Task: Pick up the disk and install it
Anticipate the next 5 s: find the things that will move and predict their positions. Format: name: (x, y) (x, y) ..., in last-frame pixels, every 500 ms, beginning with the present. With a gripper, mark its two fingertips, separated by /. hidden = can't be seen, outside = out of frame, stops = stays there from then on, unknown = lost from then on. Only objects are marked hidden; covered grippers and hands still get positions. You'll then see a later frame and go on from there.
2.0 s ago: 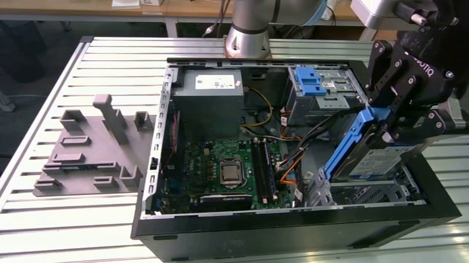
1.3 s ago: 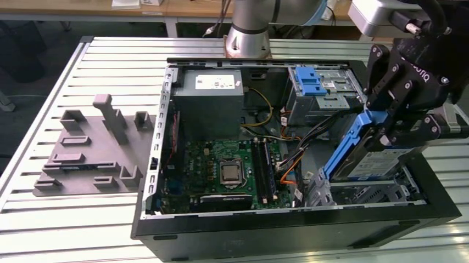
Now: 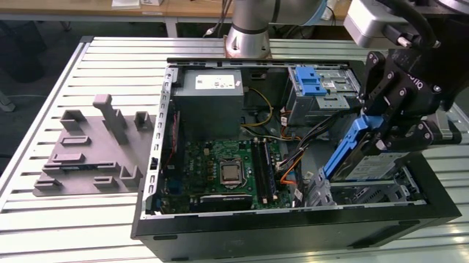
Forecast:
hard disk in blue caddy: (378, 154) (377, 156) (376, 157) (374, 159) (372, 161) (371, 163) (369, 165) (367, 167) (366, 168) stops
black robot gripper: (372, 137)/(378, 149) (371, 139)/(377, 151) (370, 141)/(375, 153) (368, 143)/(373, 155) (366, 146)/(371, 158) (364, 149)/(369, 160) (362, 151)/(366, 163) (361, 153)/(365, 165) (359, 154)/(363, 166) (358, 156)/(362, 168) (357, 157)/(360, 169)

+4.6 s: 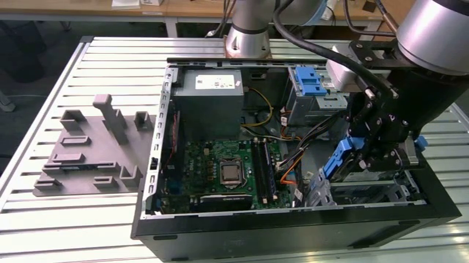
hard disk in blue caddy: (365, 170) (364, 171) (361, 175) (350, 185) (345, 189) stops
black robot gripper: (358, 156)/(361, 168) (356, 158)/(360, 169) (355, 158)/(359, 171) (352, 155)/(359, 174) (350, 155)/(357, 175) (349, 156)/(356, 173) (348, 158)/(354, 172) (348, 159)/(352, 170) (349, 160)/(352, 169) (352, 161)/(354, 169) (355, 162)/(358, 168)

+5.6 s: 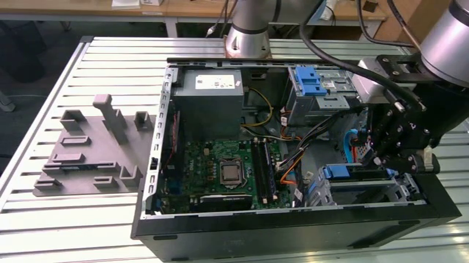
black robot gripper: (369, 161)/(371, 167) (371, 158)/(373, 164) (373, 155)/(375, 161) (374, 152)/(377, 158) (375, 149)/(378, 155) (376, 146)/(380, 153) (377, 143)/(382, 150) (376, 141)/(381, 148) (374, 140)/(380, 147) (373, 138)/(378, 146) (371, 136)/(377, 146)

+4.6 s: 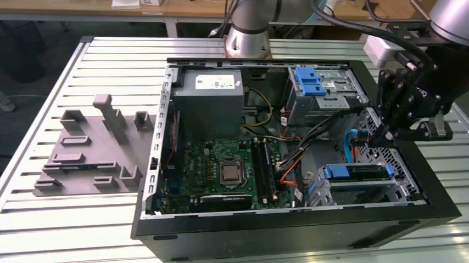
black robot gripper: (372, 137)/(378, 145) (371, 136)/(377, 146) (369, 135)/(376, 147) (367, 134)/(374, 146) (365, 133)/(372, 145) (365, 134)/(371, 145) (366, 137)/(369, 145) (366, 139)/(369, 144) (367, 139)/(369, 144) (368, 143)/(370, 148) (370, 148)/(372, 153)

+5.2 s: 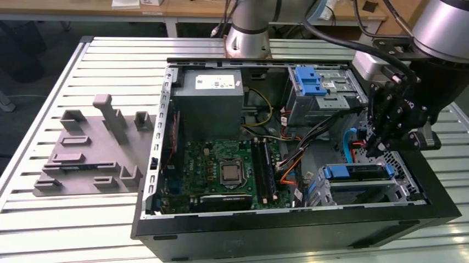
black power connector with red wires: (366, 147) (367, 148) (367, 150) (368, 153) (368, 154) (368, 155) stops
black robot gripper: (370, 148)/(372, 153) (370, 149)/(372, 154) (370, 151)/(372, 156) (369, 155)/(372, 160) (369, 156)/(371, 161) (369, 157)/(371, 162) stops

